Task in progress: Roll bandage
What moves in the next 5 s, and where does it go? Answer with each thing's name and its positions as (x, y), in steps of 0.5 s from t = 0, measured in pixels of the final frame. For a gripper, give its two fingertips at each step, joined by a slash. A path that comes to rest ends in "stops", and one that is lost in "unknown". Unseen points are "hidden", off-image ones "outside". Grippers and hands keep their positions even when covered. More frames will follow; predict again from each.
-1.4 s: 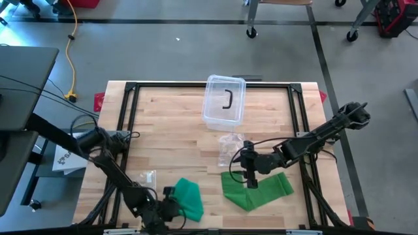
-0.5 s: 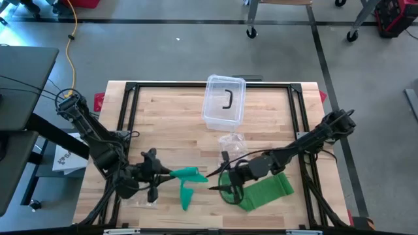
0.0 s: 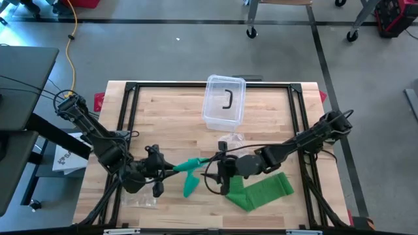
robot's left gripper: (178, 169)/(179, 172) (178, 169)/(179, 172) (178, 169)/(178, 172) (178, 170)/(178, 173) (181, 170)/(181, 173) (184, 171)/(184, 174) (185, 172)/(185, 175) (180, 162)/(180, 173) (177, 159)/(178, 170) (186, 166)/(187, 177) (186, 166)/(186, 170)
robot's right gripper: (201, 173)/(200, 163) (203, 176)/(202, 165) (201, 168)/(201, 167) (199, 164)/(199, 164) (199, 168)/(199, 168) (199, 168)/(199, 168) (197, 167)/(197, 167) (200, 166)/(200, 166) (207, 161)/(207, 161) (212, 164)/(212, 164) (212, 164)/(212, 164)

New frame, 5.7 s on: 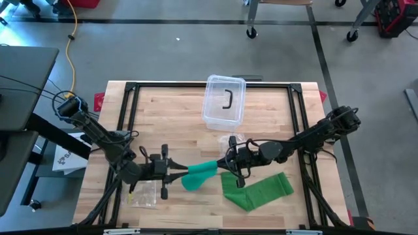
teal elastic bandage: (199, 174) (199, 180) (195, 176) (196, 170) (192, 177) (189, 181) stops
robot's left gripper: (192, 167)/(192, 170) (198, 169)/(198, 171) (193, 160)/(193, 161) (186, 164)/(186, 169) (183, 163)/(183, 167) (173, 173)/(174, 176) (169, 166)/(170, 168) (176, 166)/(178, 168) (176, 170)/(177, 171) (172, 171)/(173, 172) (171, 168)/(175, 169)
robot's right gripper: (212, 164)/(212, 164) (212, 168)/(212, 168) (213, 169)/(213, 169) (212, 163)/(212, 163) (213, 163)/(213, 163) (212, 164)/(212, 163) (205, 160)/(205, 158) stops

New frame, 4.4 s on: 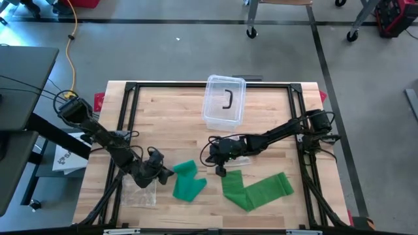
robot's left gripper: (172, 172)/(173, 173) (170, 168)/(173, 169) (176, 167)/(179, 168) (179, 164)/(180, 164) (179, 163)/(180, 163) (180, 160)/(181, 160) (182, 161)/(183, 161) (183, 162)/(183, 162) (177, 164)/(177, 164) (170, 176)/(170, 176) (168, 153)/(168, 153)
robot's right gripper: (206, 161)/(206, 161) (206, 161)/(206, 161) (206, 161)/(206, 161) (206, 162)/(206, 162) (205, 167)/(205, 167) (203, 167)/(203, 167) (200, 166)/(200, 166) (199, 163)/(199, 163) (197, 162)/(197, 162) stops

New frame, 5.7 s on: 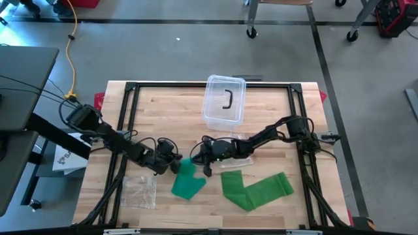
robot's left gripper: (182, 156)/(182, 156) (175, 156)/(175, 156) (172, 158)/(172, 158) (179, 157)/(179, 157) (167, 166)/(167, 166) (176, 165)/(176, 165) (177, 160)/(177, 160) (178, 160)/(178, 160) (178, 163)/(178, 163) (178, 164)/(178, 164) (172, 156)/(172, 156)

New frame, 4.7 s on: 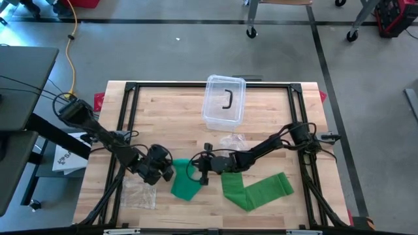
teal elastic bandage: (185, 180) (188, 171) (193, 166) (199, 167) (201, 166) (200, 166) (199, 166) (199, 166) (198, 166) (199, 163) (205, 156)
robot's left gripper: (175, 161)/(175, 161) (171, 153)/(171, 153) (172, 149)/(172, 149) (176, 153)/(176, 153) (186, 152)/(186, 152) (191, 143)/(191, 143) (192, 145)/(192, 145) (195, 147)/(195, 147) (195, 147)/(195, 147) (195, 148)/(195, 148) (193, 150)/(193, 150)
robot's right gripper: (189, 161)/(189, 161) (190, 151)/(190, 151) (203, 147)/(203, 147) (205, 150)/(205, 150) (225, 157)/(225, 156) (220, 157)/(221, 150) (220, 155)/(222, 149) (216, 155)/(217, 150) (214, 152)/(215, 147) (211, 149)/(211, 148) (214, 143)/(214, 143)

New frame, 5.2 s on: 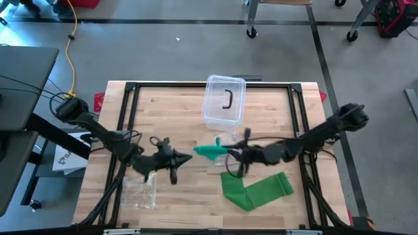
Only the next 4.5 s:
teal elastic bandage: (211, 151) (217, 175) (216, 167) (216, 166) (216, 168) (214, 166) (212, 164) (214, 164) (222, 167) (227, 168)
robot's left gripper: (192, 157)/(192, 157) (198, 186)/(198, 186) (210, 177)/(212, 186) (218, 174)/(220, 185) (213, 200)/(213, 200) (187, 214)/(187, 214) (196, 186)/(196, 186) (187, 147)/(187, 147) (198, 158)/(199, 160) (198, 174)/(199, 179)
robot's right gripper: (222, 148)/(222, 148) (230, 161)/(230, 160) (230, 158)/(230, 157) (230, 158)/(230, 157) (236, 144)/(236, 144) (243, 143)/(243, 143) (242, 159)/(242, 159) stops

